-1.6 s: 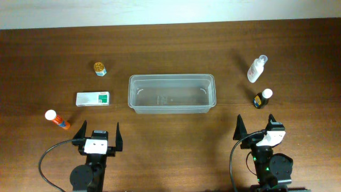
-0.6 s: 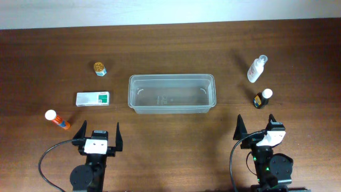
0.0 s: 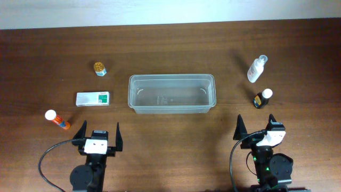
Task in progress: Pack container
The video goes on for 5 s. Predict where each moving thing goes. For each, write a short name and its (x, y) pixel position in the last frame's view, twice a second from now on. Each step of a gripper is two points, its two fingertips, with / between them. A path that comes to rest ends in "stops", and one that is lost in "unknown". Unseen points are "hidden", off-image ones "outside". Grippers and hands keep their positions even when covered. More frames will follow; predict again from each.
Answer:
white spray bottle: (257, 69) (257, 69) (257, 69) (257, 69) (257, 69) (257, 69) (257, 69) (257, 69) (256, 66) (253, 58) (237, 58)
robot's right gripper: (240, 116)/(266, 116) (240, 116)/(267, 116) (246, 108)/(277, 105) (251, 55)/(285, 52) (263, 53)/(292, 55) (254, 57)/(279, 56) (252, 62)/(269, 61) (254, 63)/(264, 62) (254, 67)/(259, 66) (255, 62)/(259, 62) (236, 48)/(241, 48)

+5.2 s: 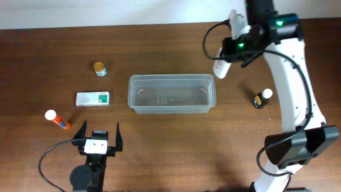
white spray bottle: (224, 63) (214, 73) (205, 83) (200, 86) stops
robot's right gripper: (220, 57)/(225, 56) (201, 69)/(206, 67) (199, 77)/(204, 76) (193, 84)/(198, 84) (195, 81)/(200, 81) (193, 82)/(204, 80) (199, 70)/(214, 67) (262, 68)/(283, 74) (257, 86)/(276, 89) (252, 91)/(271, 93) (257, 96)/(268, 98)

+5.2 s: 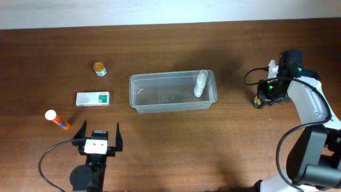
dark bottle with white cap: (262, 99) (258, 101) (237, 82) (202, 84) (199, 91) hidden hidden hidden hidden hidden (201, 101)
robot's right gripper: (260, 96)/(265, 97) (257, 98)/(259, 98) (237, 78)/(240, 77) (200, 82)/(203, 81) (196, 87)/(199, 87) (203, 92)/(206, 92) (203, 90)/(205, 90) (199, 91)/(201, 90) (196, 96)/(201, 94) (194, 101)/(206, 95) (211, 87)/(233, 82)

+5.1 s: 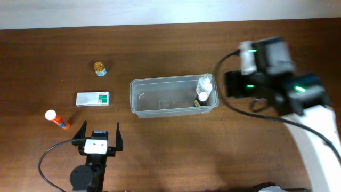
robot's left gripper: (87, 122)/(117, 124) (87, 122)/(117, 124) (86, 122)/(116, 123) (86, 120)/(117, 122) (96, 109)/(127, 119) (101, 85)/(130, 98) (105, 79)/(131, 82) (76, 84)/(102, 76) (87, 62)/(111, 56) (90, 66)/(113, 61) (94, 69)/(110, 66)
robot's right gripper: (225, 82)/(251, 78) (276, 80)/(308, 90) stops

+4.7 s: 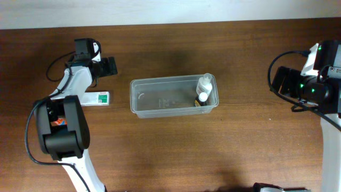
robot's left gripper: (91, 70)/(114, 66) (94, 69)/(109, 66) (98, 70)/(107, 69) (98, 73)/(107, 72) (109, 56)/(119, 56) (147, 76)/(157, 79) (149, 97)/(158, 100) (144, 96)/(153, 99) (142, 96)/(152, 99) (140, 96)/(152, 99) (145, 90)/(149, 91)

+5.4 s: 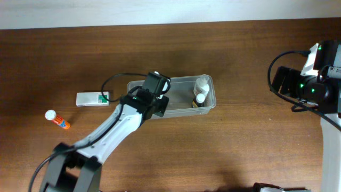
white spray bottle: (201, 86) (201, 86) (201, 86) (201, 86) (199, 84) (196, 82) stops
dark bottle with white cap: (199, 102) (199, 102) (199, 102) (199, 102) (197, 100) (194, 98) stops
robot's left gripper: (158, 100)/(158, 100) (157, 99)/(157, 99) (154, 99)/(154, 99) (154, 99)/(154, 99) (149, 97)/(149, 97) (146, 95)/(146, 95) (143, 96)/(143, 96) (142, 96)/(142, 96) (143, 95)/(143, 95) (130, 87)/(148, 90) (82, 102)/(109, 96)

